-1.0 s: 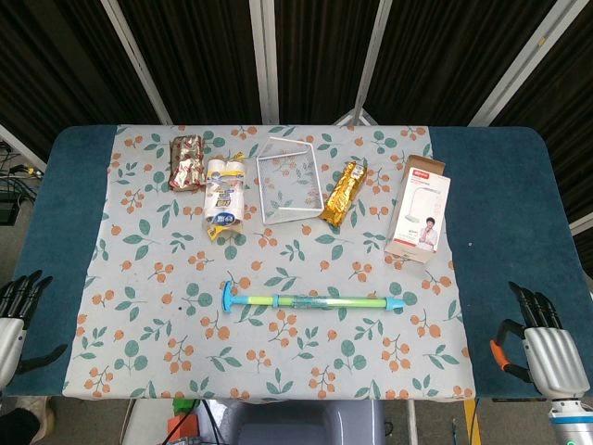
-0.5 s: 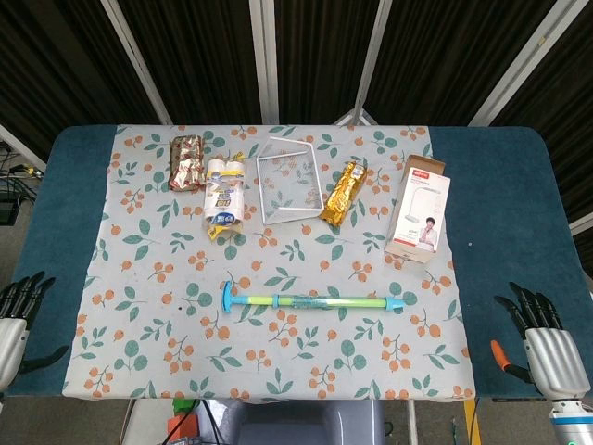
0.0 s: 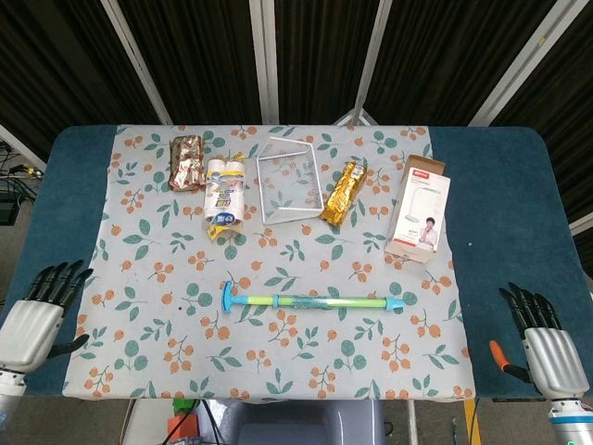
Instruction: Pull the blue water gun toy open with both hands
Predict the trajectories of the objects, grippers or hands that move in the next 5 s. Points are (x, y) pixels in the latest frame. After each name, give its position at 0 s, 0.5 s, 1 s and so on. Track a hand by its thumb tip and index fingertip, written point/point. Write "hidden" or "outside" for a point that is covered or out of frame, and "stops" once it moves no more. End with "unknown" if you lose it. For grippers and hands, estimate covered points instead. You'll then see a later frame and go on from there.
blue and green water gun toy: (312, 301) (312, 301) (312, 301) (312, 301) (312, 303) (309, 309) (300, 307) (297, 302) stops
left robot hand: (88, 336)/(93, 270) (161, 316)/(186, 263) (232, 311)/(251, 276) (244, 314)/(261, 280) (242, 313)/(257, 282) (235, 311)/(250, 282) (227, 305)/(238, 280) (223, 303)/(229, 285) stops
right robot hand: (492, 341)/(499, 288) (491, 341)/(498, 288) (491, 341)/(499, 288) (491, 341)/(500, 288) (491, 341)/(500, 288) (490, 342)/(498, 289) (475, 343)/(482, 290) (424, 342)/(423, 288) (378, 325)/(373, 277) (374, 311)/(369, 275) (376, 312)/(373, 283)

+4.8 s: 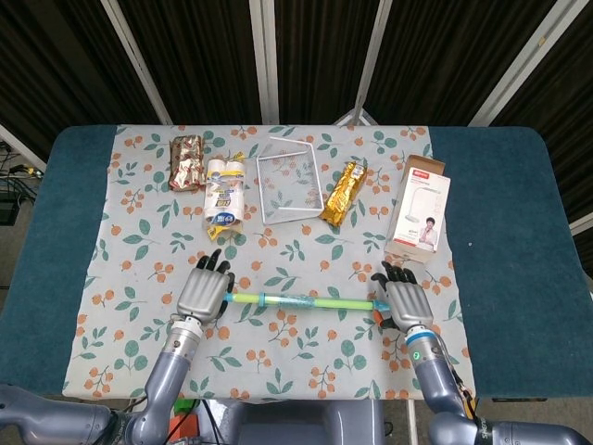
left robot hand: (226, 301)/(231, 285) (228, 303)/(231, 287) (229, 304)/(233, 288) (230, 305)/(233, 290) (230, 307)/(233, 293) (225, 311)/(228, 296) (214, 312)/(216, 299) (196, 309)/(198, 295) (180, 306)/(181, 292) (168, 304)/(170, 291) (162, 305)/(164, 291)
right robot hand: (375, 311)/(372, 278) (378, 314)/(375, 290) (377, 315)/(374, 296) (375, 316)/(373, 300) (378, 312)/(376, 296) (385, 310)/(384, 293) (396, 307)/(394, 289) (405, 303)/(404, 287) (415, 300)/(414, 284) (425, 296)/(423, 281) (430, 296)/(428, 281)

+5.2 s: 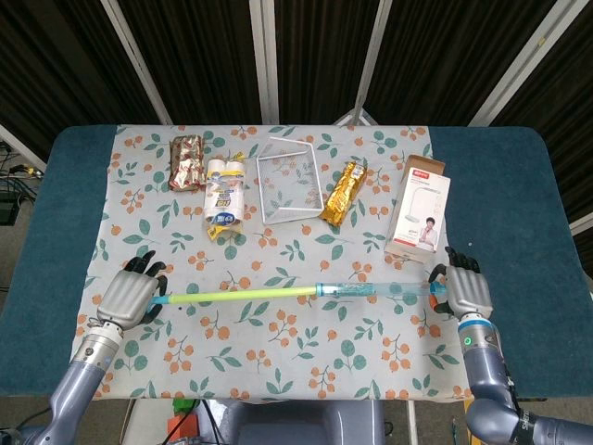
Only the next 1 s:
blue and green water gun toy: (295, 292) (306, 281) (306, 281)
left robot hand: (160, 306)/(162, 292) (160, 319)/(177, 260) (141, 328)/(151, 265)
right robot hand: (432, 297)/(430, 281) (429, 298)/(433, 254) (435, 306)/(436, 258)

